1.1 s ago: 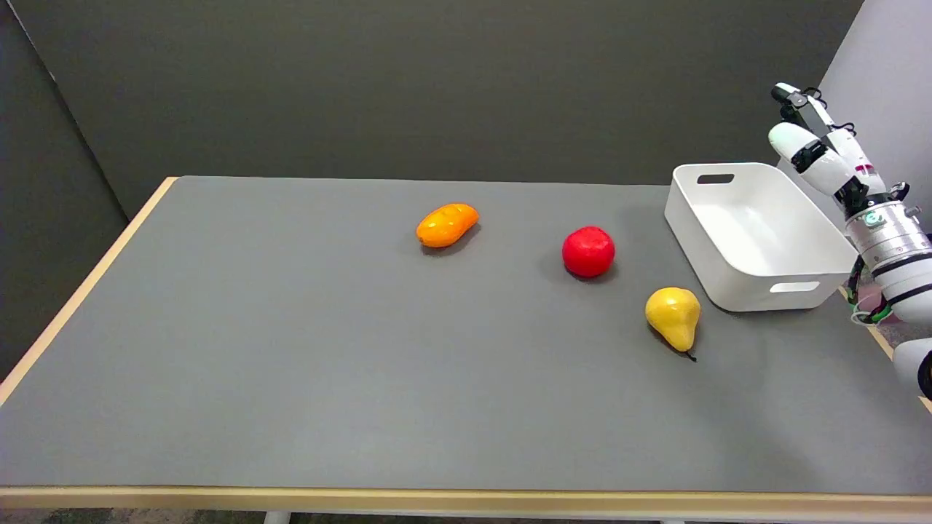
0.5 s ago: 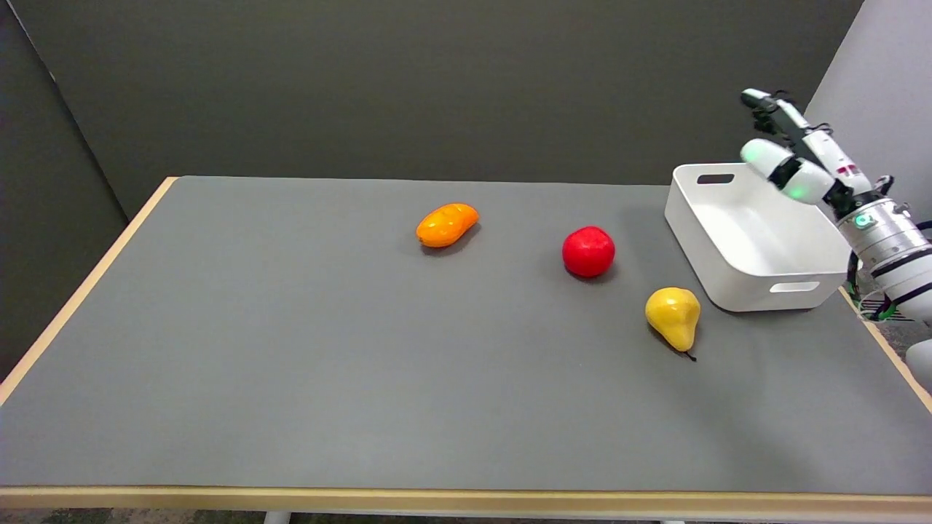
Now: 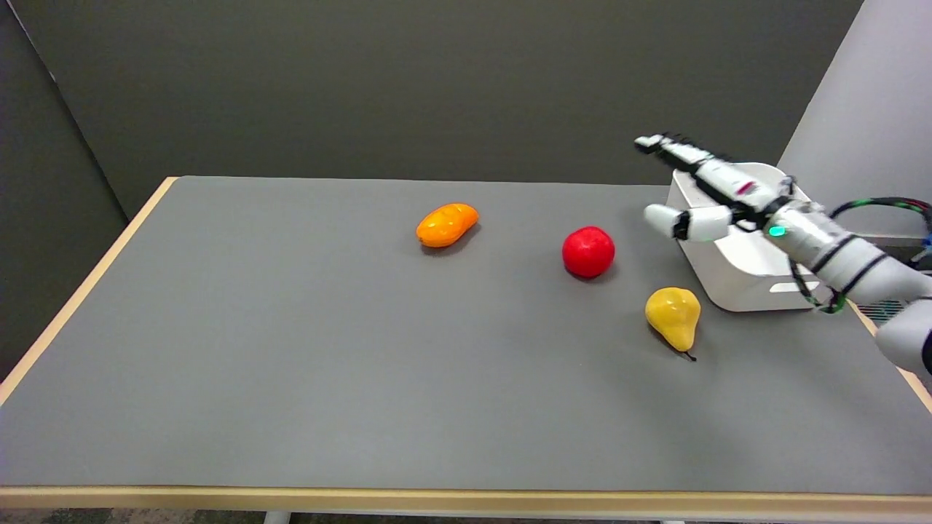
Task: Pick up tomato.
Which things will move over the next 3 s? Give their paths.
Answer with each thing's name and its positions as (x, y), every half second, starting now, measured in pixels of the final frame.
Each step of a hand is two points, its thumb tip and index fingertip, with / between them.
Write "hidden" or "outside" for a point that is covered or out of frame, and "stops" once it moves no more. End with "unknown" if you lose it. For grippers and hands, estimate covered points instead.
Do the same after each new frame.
red tomato: (588, 252) (588, 252) (588, 252) (589, 253) (591, 258) (593, 256) (587, 218)
white robot hand: (647, 213)/(636, 143) (600, 240)/(585, 175) (564, 264)/(544, 204) (575, 273)/(550, 220) (592, 276)/(566, 234) (585, 280)/(581, 229) (577, 242)/(581, 191)

